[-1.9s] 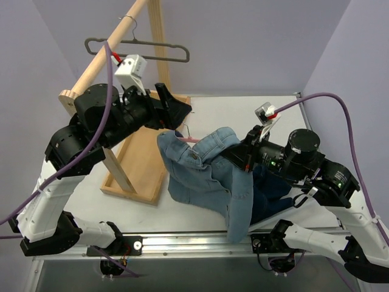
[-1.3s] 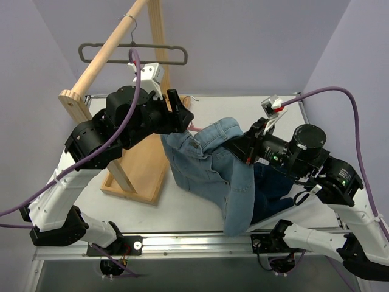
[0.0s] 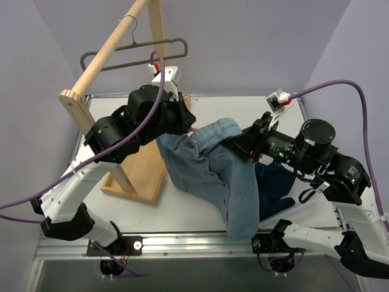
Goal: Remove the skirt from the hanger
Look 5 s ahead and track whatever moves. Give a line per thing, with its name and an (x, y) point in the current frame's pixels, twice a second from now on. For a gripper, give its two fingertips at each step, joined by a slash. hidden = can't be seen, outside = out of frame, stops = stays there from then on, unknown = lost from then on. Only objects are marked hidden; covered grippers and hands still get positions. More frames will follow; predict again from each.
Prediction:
light blue denim skirt: (213, 170) (205, 168) (201, 163) (201, 162) (214, 163) (233, 166) (237, 163) (208, 151) (211, 139) (243, 127) (261, 156)
pink hanger: (194, 136) (189, 136) (186, 133) (186, 132) (191, 131) (201, 128) (192, 130) (185, 129) (168, 135) (170, 135) (182, 134)
robot's left gripper: (194, 118)/(195, 118) (185, 116)/(186, 116) (184, 113)/(184, 113) (183, 113)/(183, 113) (183, 110)/(183, 110) (190, 106)/(191, 106) (188, 103)/(189, 103) (187, 96)/(187, 96) (173, 96)/(173, 96) (174, 98)/(175, 98) (192, 101)/(193, 101)
robot's right gripper: (221, 137)/(224, 135) (225, 149)/(241, 138) (235, 158)/(244, 152) (233, 156)/(233, 156) (255, 156)/(255, 156) (281, 164)/(281, 164) (283, 166)/(283, 166) (214, 129)/(214, 129) (218, 104)/(218, 104) (277, 83)/(277, 83) (292, 113)/(292, 113)

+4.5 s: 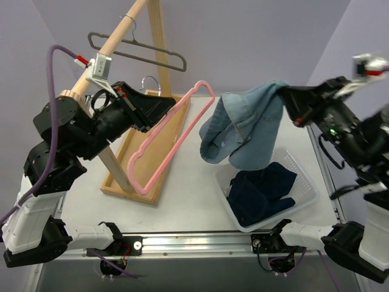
light blue denim skirt: (243, 127) (260, 155) (267, 175) (266, 186) stops
pink hanger: (170, 135) (182, 134) (190, 134) (194, 135) (192, 137) (187, 141) (167, 154) (158, 171) (158, 173) (170, 174) (182, 141)
robot's left gripper: (174, 98)/(174, 98) (192, 101)/(193, 101) (197, 101)/(198, 101) (203, 103)/(203, 103) (200, 105)/(200, 105) (198, 107)/(198, 107) (179, 118)/(179, 119) (175, 138)/(175, 138) (172, 142)/(172, 142) (141, 126)/(150, 134) (95, 138)/(107, 133)
robot's right gripper: (276, 83)/(276, 83) (293, 113)/(293, 113) (284, 147)/(284, 147) (264, 183)/(264, 183) (255, 172)/(276, 183) (251, 133)/(276, 138) (225, 132)/(239, 124) (216, 137)/(215, 127) (221, 140)/(221, 140) (218, 143)/(218, 143) (220, 123)/(220, 123)

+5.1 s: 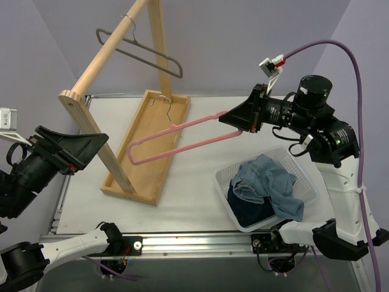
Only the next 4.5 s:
pink hanger: (184, 136) (173, 99) (148, 73) (129, 77) (125, 80) (124, 69) (128, 74) stops
wooden clothes rack: (129, 102) (129, 102) (129, 102) (129, 102) (130, 101) (137, 99) stops
robot's left gripper: (98, 138)/(110, 133) (114, 141)/(131, 137) (131, 151)/(149, 147) (135, 155)/(153, 150) (145, 152)/(165, 148) (151, 150)/(171, 149) (118, 160)/(135, 158) (132, 142)/(153, 153) (161, 162)/(178, 177) (160, 181)/(174, 193)
robot's right gripper: (219, 115)/(219, 115) (204, 85)/(204, 85) (187, 58)/(187, 58) (165, 65)/(165, 65) (162, 77)/(164, 76) (175, 90)/(196, 86) (205, 119)/(228, 117) (221, 136)/(244, 139) (236, 150)/(257, 154) (254, 161)/(272, 168)

